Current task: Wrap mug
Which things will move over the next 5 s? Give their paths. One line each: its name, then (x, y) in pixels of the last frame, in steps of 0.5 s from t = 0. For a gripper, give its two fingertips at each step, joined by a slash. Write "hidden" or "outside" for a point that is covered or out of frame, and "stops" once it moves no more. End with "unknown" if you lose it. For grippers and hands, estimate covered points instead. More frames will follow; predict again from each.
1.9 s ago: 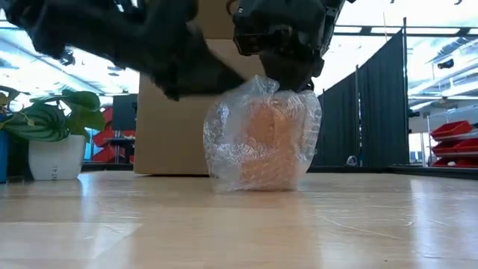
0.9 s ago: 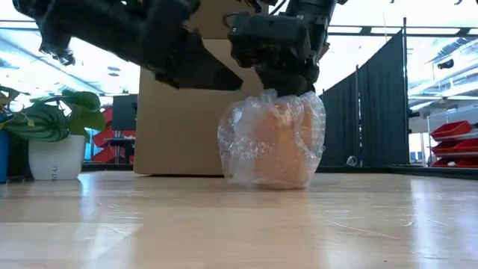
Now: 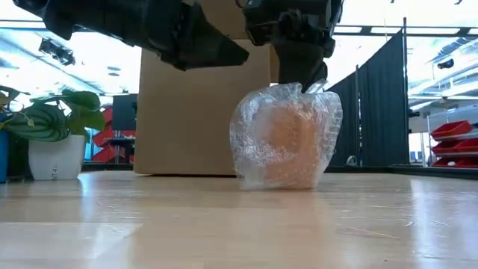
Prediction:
orange mug: (291, 146) (291, 146) (291, 146) (293, 146) (300, 146) (299, 146) (306, 145) (313, 145) (320, 145) stops
clear bubble wrap: (285, 137) (285, 137) (285, 137) (287, 138) (297, 137) (296, 140) (302, 140) (309, 140) (315, 140) stops
left gripper: (247, 57)/(246, 54) (257, 57)/(256, 54) (259, 61)/(258, 58) (238, 74)/(238, 71) (236, 79)/(236, 76) (234, 82)/(234, 79) (234, 83)/(233, 79) (233, 84)/(233, 80) stops
right gripper: (294, 101)/(302, 99) (289, 94)/(296, 92) (286, 97)/(292, 96) (291, 118)/(297, 117) (292, 82)/(298, 82) (294, 125)/(301, 124) (298, 125)/(306, 124) (302, 124)/(310, 123) (309, 96)/(314, 96) (321, 136)/(328, 135) (315, 126)/(322, 125)

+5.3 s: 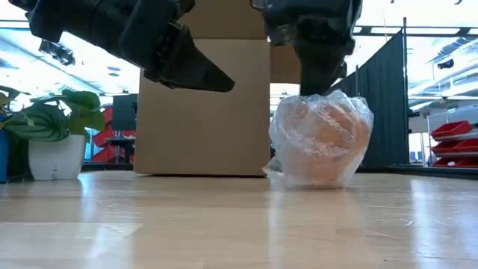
orange mug: (323, 145) (324, 145) (330, 144) (326, 144) (322, 144) (320, 144) (321, 144) (329, 143) (329, 143) (333, 143) (335, 143)
clear bubble wrap: (320, 140) (319, 142) (325, 141) (321, 142) (316, 142) (314, 141) (316, 143) (327, 142) (324, 143) (329, 143) (331, 143)
left gripper: (233, 86)/(232, 83) (232, 89)/(232, 86) (232, 90)/(232, 87) (234, 91)/(234, 88) (237, 106)/(237, 102) (241, 130)/(241, 126) (240, 132)/(240, 128) (240, 132)/(240, 128) (240, 135)/(240, 132) (239, 157)/(239, 153) (238, 173)/(238, 170)
right gripper: (308, 111)/(314, 109) (310, 128)/(317, 127) (330, 115)/(337, 114) (329, 125)/(335, 125) (319, 125)/(325, 125) (308, 111)/(315, 111) (320, 131)/(326, 130) (317, 117)/(323, 116) (319, 142)/(326, 141) (328, 142)/(336, 142) (334, 142)/(342, 141)

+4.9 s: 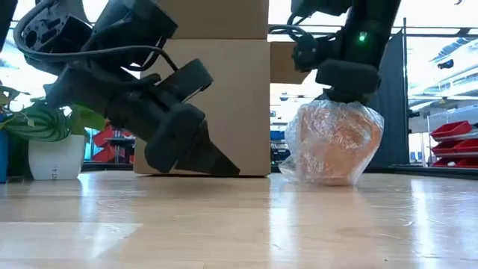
orange mug: (337, 143) (329, 143) (324, 143) (330, 143) (327, 143) (337, 143) (336, 144) (334, 144) (327, 104) (318, 54) (310, 4)
clear bubble wrap: (333, 143) (324, 143) (319, 143) (326, 143) (321, 144) (332, 142) (330, 142) (328, 143) (316, 105) (302, 58) (288, 11)
left gripper: (238, 174)/(238, 170) (239, 170)/(239, 167) (240, 167)/(240, 164) (241, 165)/(241, 162) (242, 166)/(242, 163) (242, 166)/(242, 163) (242, 167)/(242, 164) (238, 172)/(238, 169) (236, 176)/(236, 172) (234, 179)/(235, 175) (232, 182)/(233, 178)
right gripper: (336, 143)/(344, 142) (326, 141)/(334, 139) (318, 129)/(325, 127) (319, 77)/(323, 76) (315, 120)/(323, 117) (326, 127)/(334, 123) (365, 93)/(364, 87) (349, 109)/(341, 108) (334, 84)/(326, 84) (324, 46)/(315, 46) (314, 7)/(305, 7)

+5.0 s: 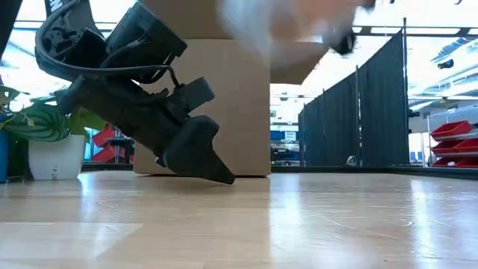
cardboard box: (207, 93) (207, 93) (207, 93) (214, 91) (221, 90) (228, 89) (227, 89) (227, 89) (227, 89) (212, 90) (194, 91)
left gripper: (232, 182)/(233, 178) (232, 182)/(233, 178) (235, 182)/(235, 179) (228, 183)/(238, 179) (220, 184)/(241, 179) (212, 185)/(243, 179) (226, 113)/(244, 103) (240, 41)/(245, 28) outside outside outside
right gripper: (314, 7)/(305, 7) outside outside outside outside (250, 71)/(258, 71) outside outside (358, 68)/(361, 66) (349, 66)/(352, 63) (338, 63)/(341, 60)

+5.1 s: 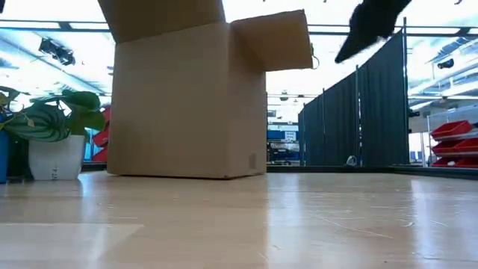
cardboard box: (190, 91) (188, 90) (187, 93) (181, 100) (182, 104) (184, 104) (191, 105) (209, 107) (239, 106) (249, 103) (249, 103)
left gripper: outside outside outside (194, 22)/(188, 8) (188, 34)/(191, 26) (191, 34)/(195, 25) (200, 32)/(205, 21) (216, 25)/(222, 12) (232, 16)/(238, 1) (161, 5)/(157, 0) (154, 45)/(151, 34)
right gripper: (336, 62)/(338, 60) (288, 0)/(291, 0) (240, 24)/(243, 22) (226, 42)/(229, 41) (247, 43)/(250, 42) (248, 55)/(251, 53) (257, 57)/(260, 56) (286, 40)/(289, 38) (354, 16)/(353, 5) (391, 49)/(383, 9) (395, 91)/(385, 42)

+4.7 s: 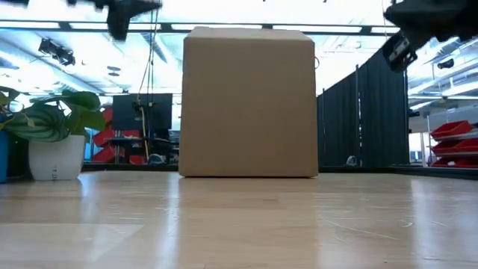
left gripper: (161, 5)/(157, 0) (149, 71)/(146, 57) (149, 82)/(147, 74) (146, 89)/(145, 85) (135, 76)/(133, 73) (129, 79)/(128, 76) (132, 79)/(131, 76) stops
right gripper: (394, 69)/(385, 14) (395, 106)/(385, 61) (389, 101)/(378, 62) (385, 97)/(374, 63) (392, 96)/(383, 63) (398, 103)/(384, 75) (400, 106)/(384, 80) stops

